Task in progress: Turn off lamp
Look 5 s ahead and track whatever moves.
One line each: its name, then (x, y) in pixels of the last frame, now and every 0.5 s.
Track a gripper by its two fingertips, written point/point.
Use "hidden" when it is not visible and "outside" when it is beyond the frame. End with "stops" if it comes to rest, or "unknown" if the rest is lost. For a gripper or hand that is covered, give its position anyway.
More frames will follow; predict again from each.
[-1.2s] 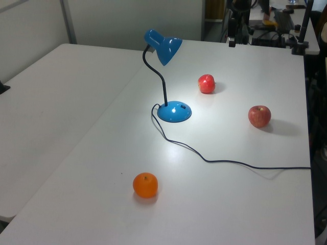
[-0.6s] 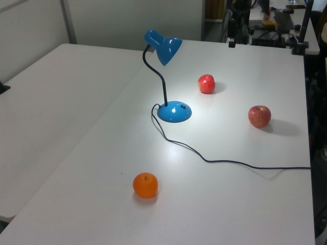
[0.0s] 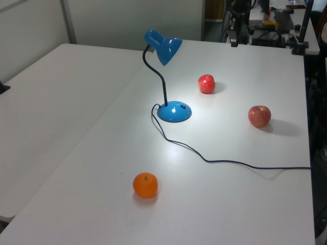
gripper: (235, 46)/(234, 47) (233, 52)/(233, 52) (219, 72)/(219, 72) (202, 93)/(202, 93) (193, 102)/(192, 102) (186, 105)/(186, 105) (185, 107)/(185, 107) (194, 113)/(194, 113) (212, 99)/(212, 99) (225, 66)/(225, 66) (231, 47)/(231, 49)

